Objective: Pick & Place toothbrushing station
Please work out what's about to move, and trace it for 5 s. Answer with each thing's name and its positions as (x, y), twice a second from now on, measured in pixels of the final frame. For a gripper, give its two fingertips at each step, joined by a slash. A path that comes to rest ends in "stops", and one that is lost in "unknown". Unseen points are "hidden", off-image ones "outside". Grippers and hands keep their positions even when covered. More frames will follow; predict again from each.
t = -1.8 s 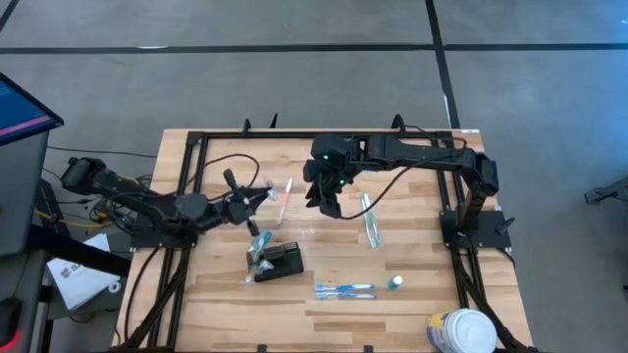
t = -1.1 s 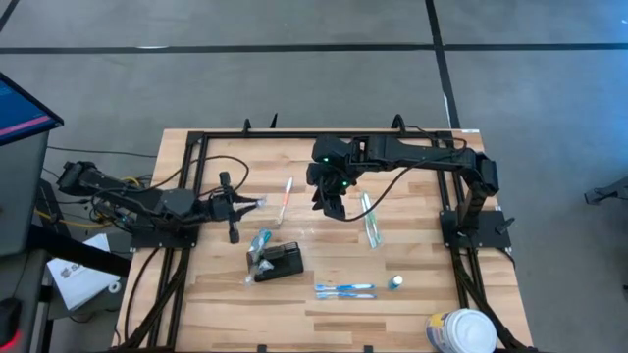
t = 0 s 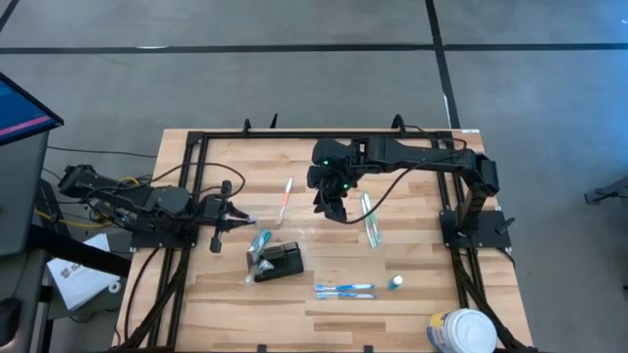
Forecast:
plastic-wrapped toothbrush: (253, 220) (251, 228) (246, 236) (249, 244) (250, 248) (251, 250) (251, 250) (248, 250) (246, 251) (252, 251) (256, 251)
robot's left gripper: (256, 220)/(256, 221) (254, 230)/(253, 230) (248, 237)/(248, 238) (250, 246)/(250, 246) (251, 251)/(250, 252) (251, 254)/(250, 254) (250, 254)/(250, 255) (251, 252)/(250, 255) (251, 252)/(250, 255) (252, 250)/(250, 254) (254, 245)/(250, 254)

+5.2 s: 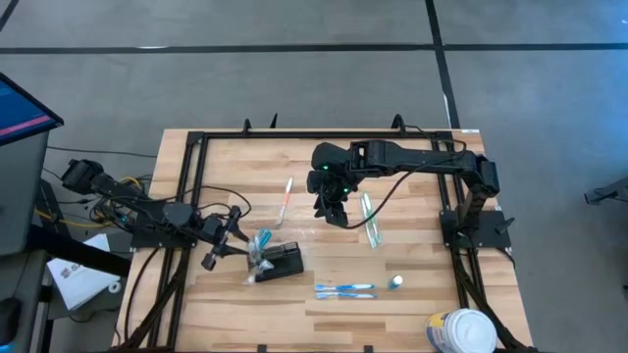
robot's left gripper: (253, 245)/(249, 253) (251, 236)/(247, 245) (253, 216)/(251, 225) (257, 199)/(257, 207) (263, 191)/(263, 199) stops
robot's right gripper: (316, 216)/(315, 209) (316, 216)/(315, 209) (316, 204)/(316, 197) (321, 186)/(322, 180) (333, 169)/(335, 164) (348, 164)/(351, 160) (358, 161)/(360, 156) (368, 166)/(371, 162) (372, 169)/(375, 164) stops

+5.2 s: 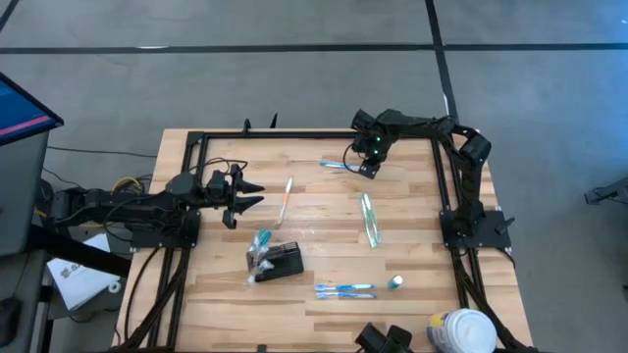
blue wrapped toothbrush: (346, 166) (354, 167) (353, 167) (347, 166) (341, 165) (333, 163) (318, 163) (299, 162) (285, 165) (276, 166) (271, 162)
robot's left gripper: (265, 189)/(265, 197) (265, 189)/(264, 197) (265, 189)/(264, 197) (265, 189)/(264, 197) (265, 189)/(264, 197) (265, 189)/(264, 197) (281, 176)/(282, 183) (292, 163)/(294, 170) (292, 165)/(293, 174) (294, 173)/(294, 180) (291, 169)/(291, 173)
robot's right gripper: (370, 171)/(372, 166) (375, 177)/(378, 172) (374, 175)/(376, 172) (368, 173)/(369, 170) (365, 171)/(365, 171) (359, 170)/(359, 169) (337, 171)/(337, 171) (322, 171)/(322, 170) (313, 178)/(313, 177) (302, 179)/(302, 179) (298, 182)/(298, 182)

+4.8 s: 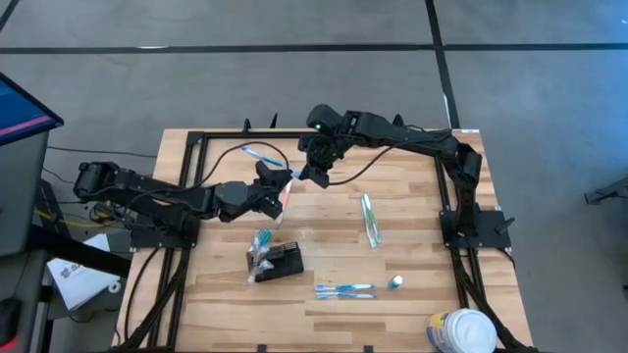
blue wrapped toothbrush: (272, 163) (271, 162) (268, 168) (266, 173) (266, 177) (267, 180) stops

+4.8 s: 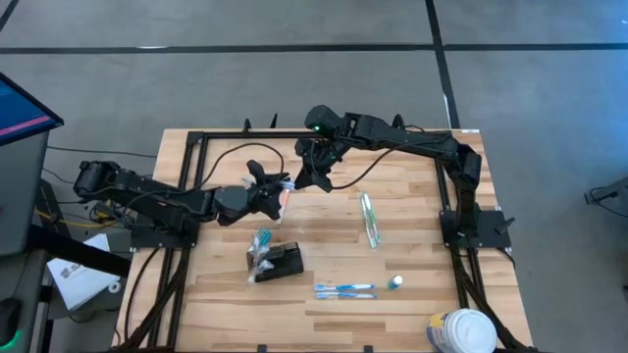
blue wrapped toothbrush: (268, 183) (268, 182) (267, 191) (265, 200) (257, 209) (248, 226) (245, 237) (245, 242) (244, 247) stops
robot's left gripper: (289, 173)/(290, 177) (289, 175)/(289, 175) (288, 175)/(288, 175) (282, 185)/(282, 185) (268, 206)/(268, 206) (263, 227)/(263, 227) (247, 232)/(247, 232) (246, 241)/(246, 241) (254, 249)/(254, 250) (256, 253)/(256, 253) (268, 255)/(268, 255)
robot's right gripper: (295, 188)/(295, 186) (296, 188)/(295, 185) (299, 182)/(299, 176) (307, 179)/(307, 171) (308, 195)/(307, 187) (307, 212)/(305, 204) stops

